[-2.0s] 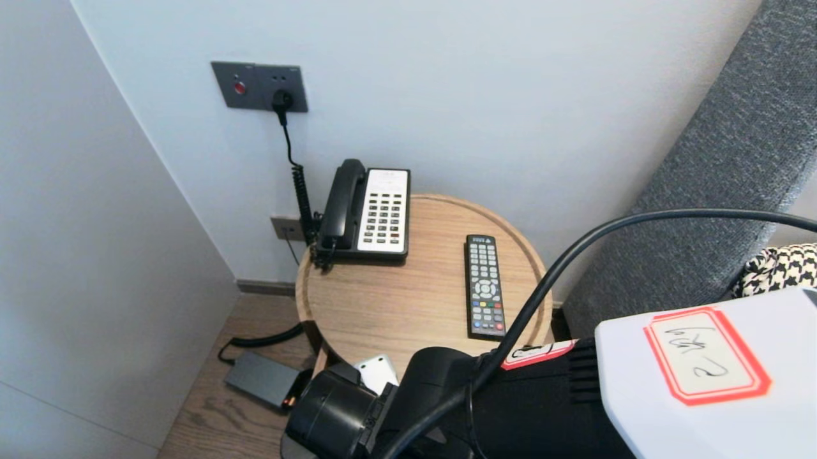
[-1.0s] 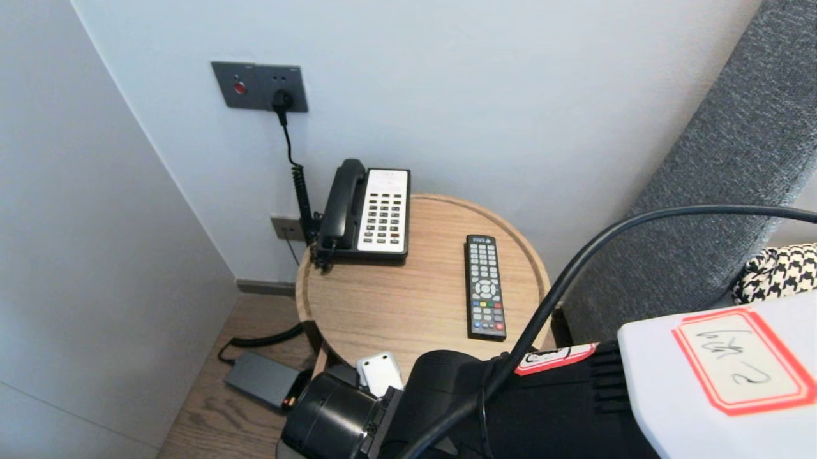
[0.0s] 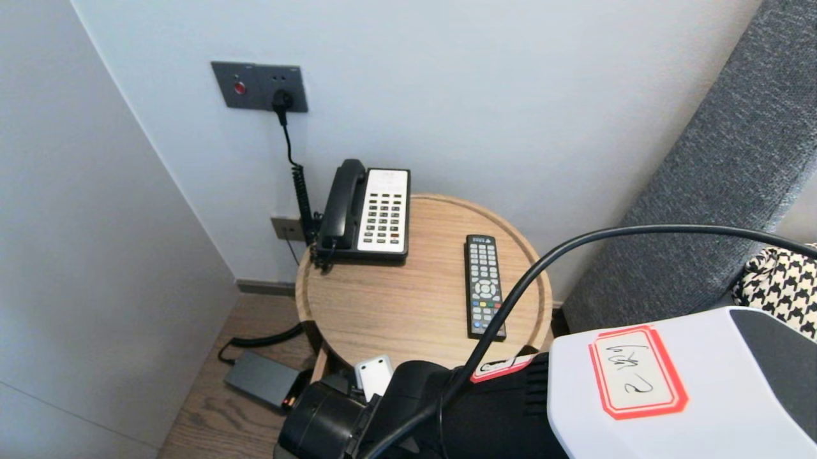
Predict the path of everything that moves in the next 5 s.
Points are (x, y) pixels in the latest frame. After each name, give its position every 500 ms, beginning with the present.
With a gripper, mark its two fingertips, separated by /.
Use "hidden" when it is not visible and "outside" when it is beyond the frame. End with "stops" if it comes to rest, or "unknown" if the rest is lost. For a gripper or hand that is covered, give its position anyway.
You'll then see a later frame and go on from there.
white round container: hidden hidden hidden hidden hidden hidden hidden hidden hidden (419, 425) (426, 370)
black robot gripper: outside outside outside outside outside outside outside outside outside (397, 397)/(414, 446) (406, 343)/(419, 392)

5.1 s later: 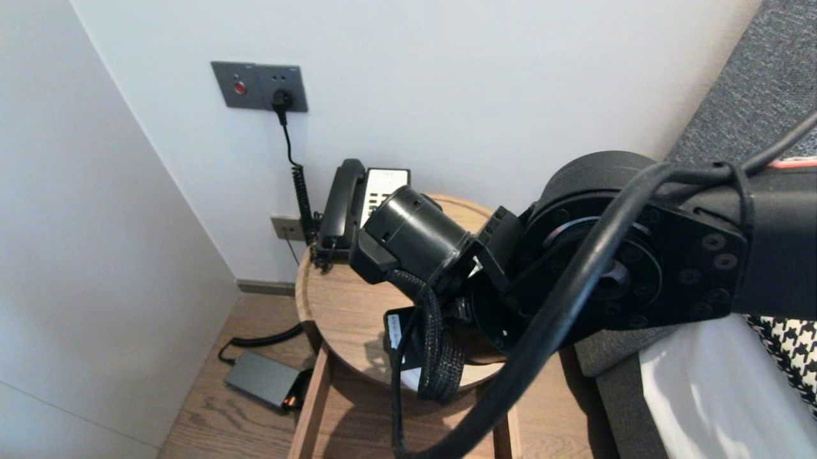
white round container: (428, 362) (431, 336) (436, 335) (433, 332) stops
black robot gripper: (407, 335)/(420, 384) (410, 312)/(422, 359) (413, 311)/(425, 356) (409, 309)/(422, 354) (408, 307)/(421, 352) (410, 306)/(422, 351) (410, 306)/(423, 351) (410, 305)/(423, 351) (396, 309)/(415, 352) (392, 301)/(413, 338) (435, 266)/(452, 292)

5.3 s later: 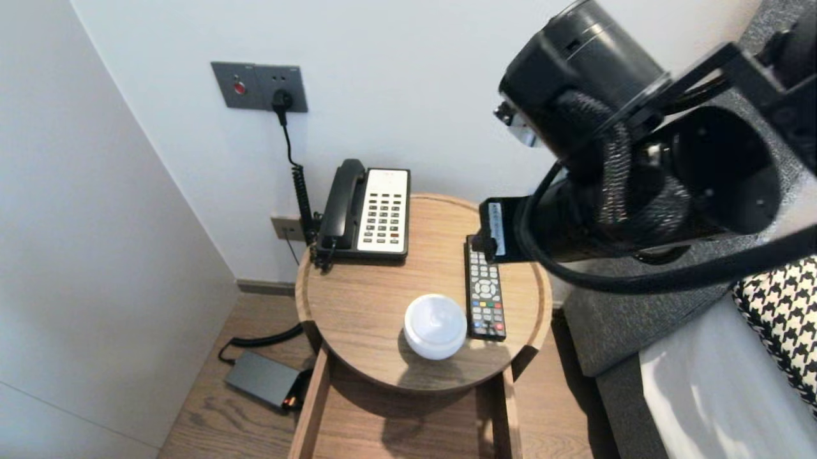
wooden nightstand drawer: (407, 431) (407, 431) (407, 431) (407, 431) (407, 431) (407, 431) (407, 431) (407, 431) (407, 428) (408, 421) (409, 412)
black robot gripper: (468, 241)/(483, 261) (590, 283)/(609, 297) (664, 376)/(688, 390) outside outside outside outside outside outside outside outside

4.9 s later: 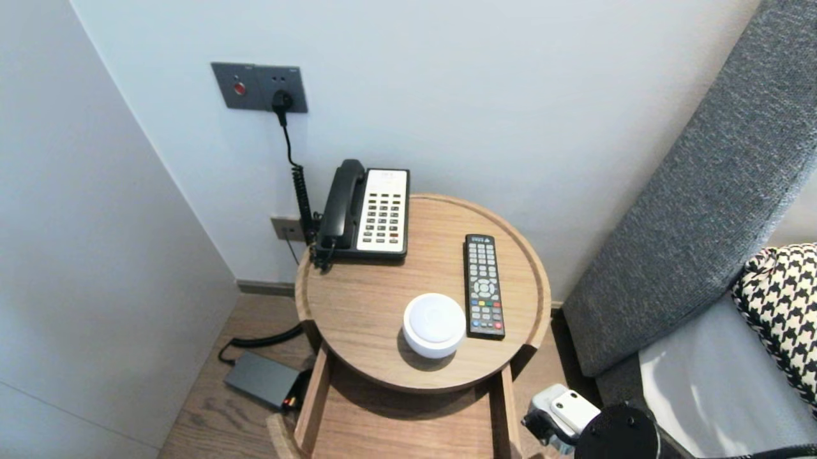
wooden nightstand drawer: (408, 416) (412, 389) (415, 365) (415, 362) stops
black robot gripper: outside outside (505, 398)/(516, 420) (541, 394)/(553, 414) (576, 390)/(590, 407) outside outside outside outside outside outside

